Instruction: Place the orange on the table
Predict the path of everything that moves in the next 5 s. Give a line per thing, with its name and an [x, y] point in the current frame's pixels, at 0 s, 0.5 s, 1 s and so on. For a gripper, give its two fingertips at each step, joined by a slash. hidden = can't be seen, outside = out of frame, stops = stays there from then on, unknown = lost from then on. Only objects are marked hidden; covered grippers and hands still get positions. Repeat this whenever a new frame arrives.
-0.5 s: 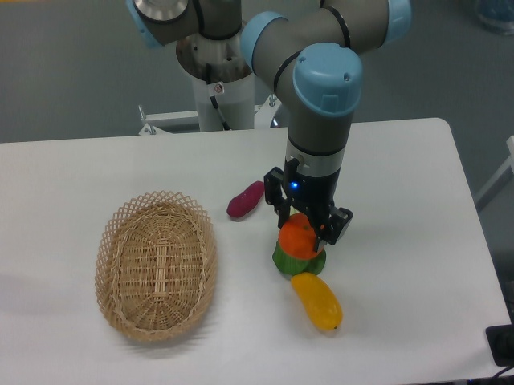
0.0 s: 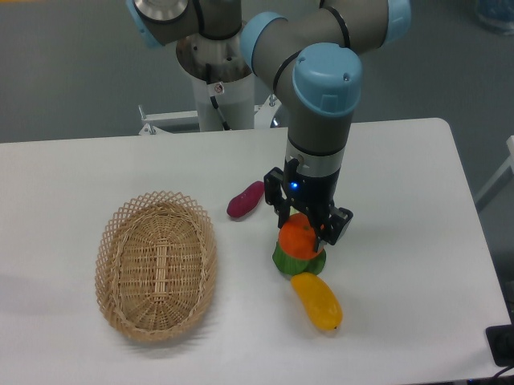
orange: [299, 237] [295, 248] [291, 259] [284, 280] [274, 314] [263, 323] [262, 327] stops
gripper: [312, 247]/[285, 229] [313, 246]/[286, 228] [311, 254]/[284, 237] [299, 288]/[271, 274] [291, 321]/[265, 307] [277, 329]/[252, 315] [276, 333]/[250, 321] [275, 334]/[248, 321] [275, 333]/[246, 319] [282, 335]/[241, 316] [292, 337]/[248, 317]

